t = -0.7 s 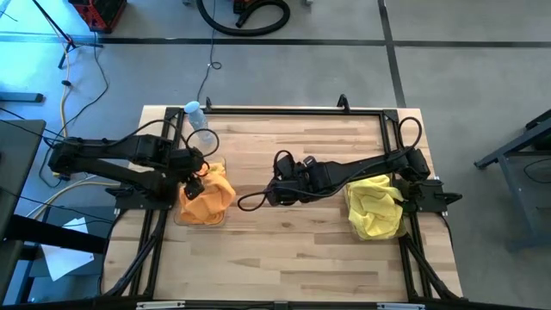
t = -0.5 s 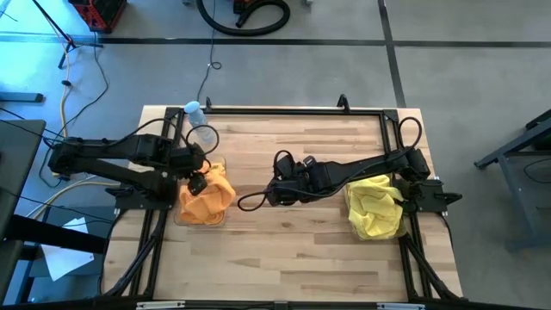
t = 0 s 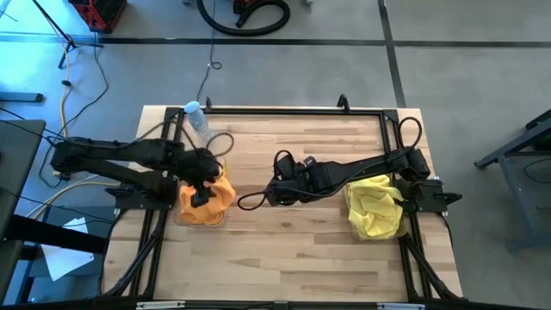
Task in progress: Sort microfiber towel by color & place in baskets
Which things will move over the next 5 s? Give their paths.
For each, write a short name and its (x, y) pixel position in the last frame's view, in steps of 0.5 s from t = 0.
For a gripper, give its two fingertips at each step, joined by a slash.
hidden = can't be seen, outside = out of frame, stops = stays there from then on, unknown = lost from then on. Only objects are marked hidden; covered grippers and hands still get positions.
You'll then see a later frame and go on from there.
robot's left gripper: (215, 182)/(216, 195) (202, 179)/(206, 191) (196, 170)/(201, 182) (211, 173)/(214, 185) (202, 179)/(207, 191) (199, 173)/(205, 183) (207, 178)/(207, 178) (220, 180)/(220, 180) (230, 184)/(230, 184) stops
robot's right gripper: (276, 178)/(286, 172) (276, 178)/(286, 171) (276, 177)/(286, 171) (276, 177)/(286, 171) (277, 180)/(287, 173) (284, 186)/(291, 177) (300, 187)/(300, 187) (312, 193)/(312, 193) (339, 175)/(339, 175) (348, 167)/(348, 167) (349, 167)/(349, 167)

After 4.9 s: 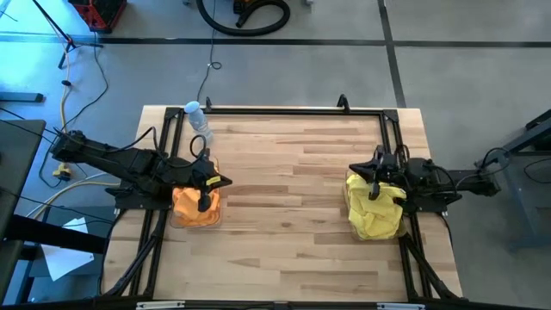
robot's left gripper: (232, 183)/(232, 183) (231, 190)/(231, 190) (228, 192)/(228, 192) (212, 184)/(212, 184) (211, 196)/(211, 196) (216, 188)/(216, 188) stops

